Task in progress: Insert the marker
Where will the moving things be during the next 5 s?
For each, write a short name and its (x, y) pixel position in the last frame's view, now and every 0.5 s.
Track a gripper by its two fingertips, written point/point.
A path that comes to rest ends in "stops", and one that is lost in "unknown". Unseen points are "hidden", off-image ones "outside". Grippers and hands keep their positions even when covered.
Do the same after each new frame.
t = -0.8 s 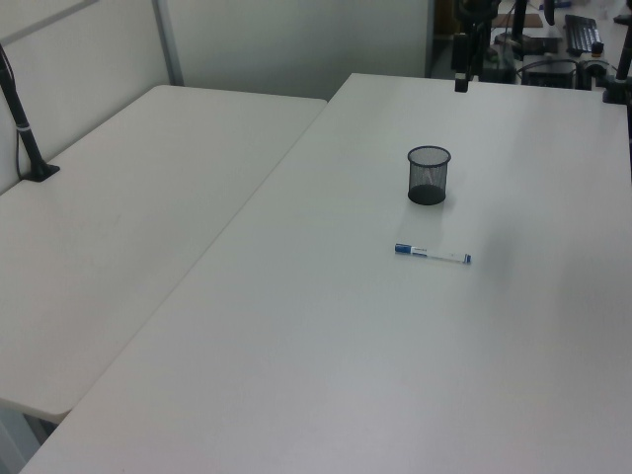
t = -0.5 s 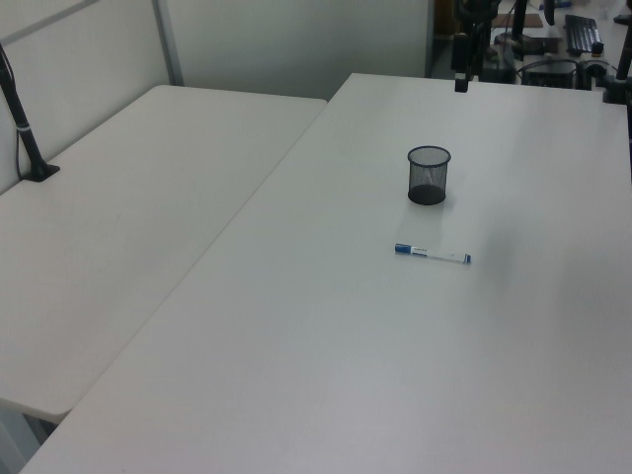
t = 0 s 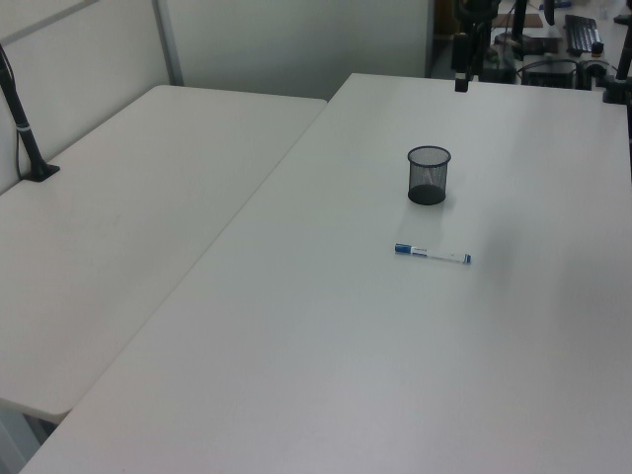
blue and white marker: (433, 254) (433, 254) (433, 254) (433, 254) (433, 254) (433, 254) (432, 253) (427, 238) (421, 178) (430, 116) (429, 113)
gripper: (476, 76)/(462, 91) (474, 81)/(460, 97) (455, 109)/(441, 126) (436, 171)/(426, 192) (432, 220)/(424, 243) (426, 240)/(421, 255) (423, 247)/(420, 260) (419, 248)/(418, 253) (406, 163)/(403, 167) (420, 109)/(416, 112) (423, 104)/(418, 107)

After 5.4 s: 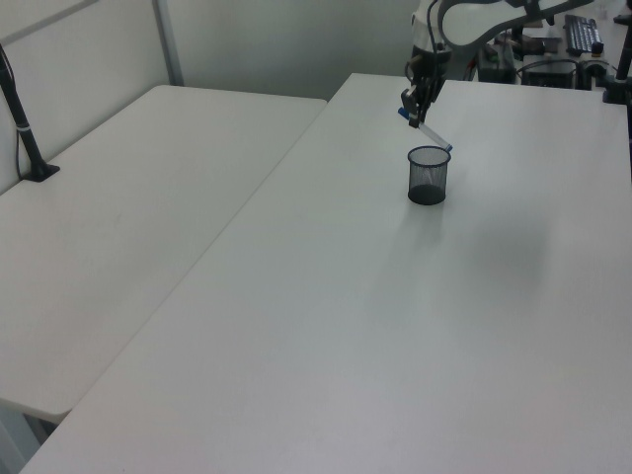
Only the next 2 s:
blue and white marker: (426, 130) (414, 149) (423, 161) (428, 166) (428, 167)
gripper: (418, 124)/(414, 126) (404, 144)/(400, 147) (409, 141)/(396, 151) (436, 107)/(416, 123) (466, 80)/(448, 97)

